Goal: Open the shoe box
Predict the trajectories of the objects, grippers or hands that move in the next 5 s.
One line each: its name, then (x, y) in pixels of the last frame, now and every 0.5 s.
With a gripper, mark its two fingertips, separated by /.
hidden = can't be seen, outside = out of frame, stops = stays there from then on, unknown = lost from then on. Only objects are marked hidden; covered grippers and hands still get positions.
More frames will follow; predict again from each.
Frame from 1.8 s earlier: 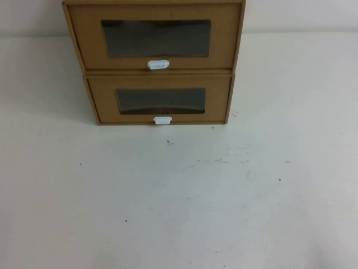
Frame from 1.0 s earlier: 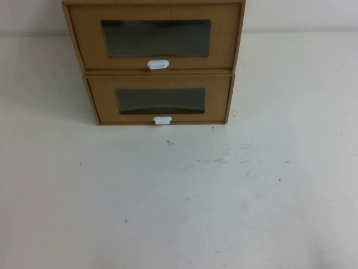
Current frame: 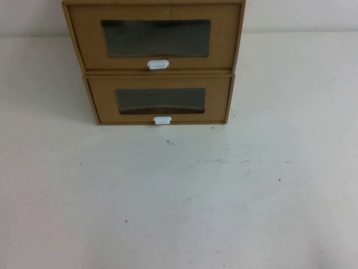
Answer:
black robot gripper: outside outside outside outside outside outside outside (316, 158)/(314, 165) (256, 139)/(254, 145) (193, 139)/(191, 145) (170, 116)/(169, 120)

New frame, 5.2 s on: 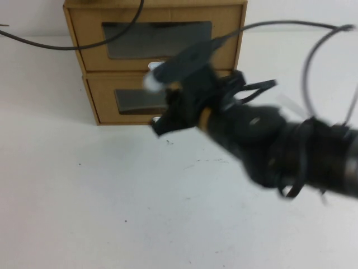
black robot gripper: (167, 99)/(167, 103) (163, 113)/(163, 117) (223, 31)/(221, 36) (251, 78)/(248, 83) (181, 95)/(182, 102) (167, 84)/(172, 98) (156, 69)/(162, 86) (155, 66)/(162, 82) (156, 63)/(163, 77) (147, 70)/(153, 84) (146, 66)/(152, 79)

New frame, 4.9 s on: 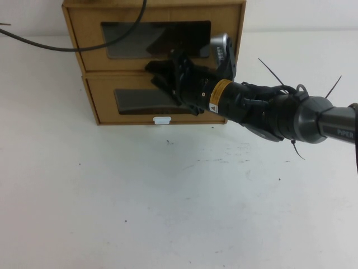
brown cardboard shoe box drawer: (156, 40) (156, 40) (156, 40) (158, 41) (160, 46) (160, 53) (160, 61) (159, 72) (160, 78) stops
black robot gripper: (147, 67)/(152, 81) (146, 61)/(151, 75) (149, 66)/(151, 73) (152, 71)/(154, 76) (154, 80)/(156, 85) (154, 96)/(156, 101) (155, 112)/(156, 117) (153, 138)/(154, 144) (141, 185)/(140, 191) (150, 181)/(150, 188) (158, 161)/(163, 175)

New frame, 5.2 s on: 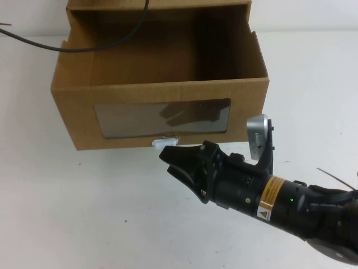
brown cardboard shoe box drawer: (160, 78) (160, 78) (160, 78) (161, 81) (159, 88) (157, 97) (160, 105) (159, 104) (158, 102) stops
black robot gripper: (161, 153)/(168, 170) (150, 140)/(157, 154) (154, 147)/(156, 152) (155, 153)/(157, 158) (153, 168)/(155, 174) (150, 183)/(152, 190) (153, 194)/(154, 201) (147, 199)/(151, 210) (140, 213)/(148, 232) (148, 239)/(153, 252) (156, 257)/(161, 268)

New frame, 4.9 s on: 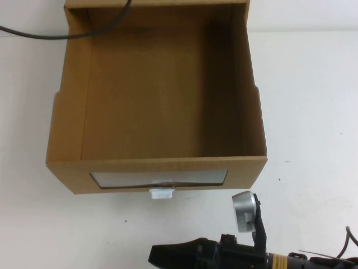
black robot gripper: (150, 255)/(155, 268) (180, 267)/(183, 268) (232, 247)/(234, 258) outside outside outside (356, 106)/(355, 114) (352, 143)/(350, 153) outside outside outside

